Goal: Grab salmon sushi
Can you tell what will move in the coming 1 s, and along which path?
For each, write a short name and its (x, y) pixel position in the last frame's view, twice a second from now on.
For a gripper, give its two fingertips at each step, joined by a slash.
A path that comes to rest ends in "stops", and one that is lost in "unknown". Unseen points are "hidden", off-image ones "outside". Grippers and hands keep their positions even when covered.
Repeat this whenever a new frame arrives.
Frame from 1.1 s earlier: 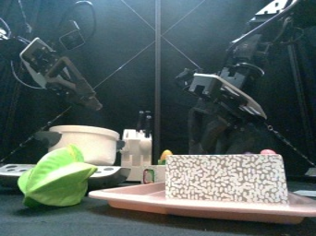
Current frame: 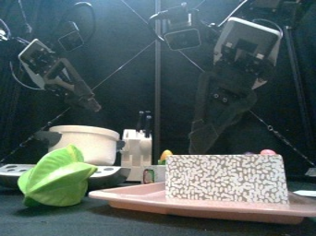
right gripper: (195, 159)/(192, 153) (208, 181)/(203, 170) (214, 189)/(206, 180)

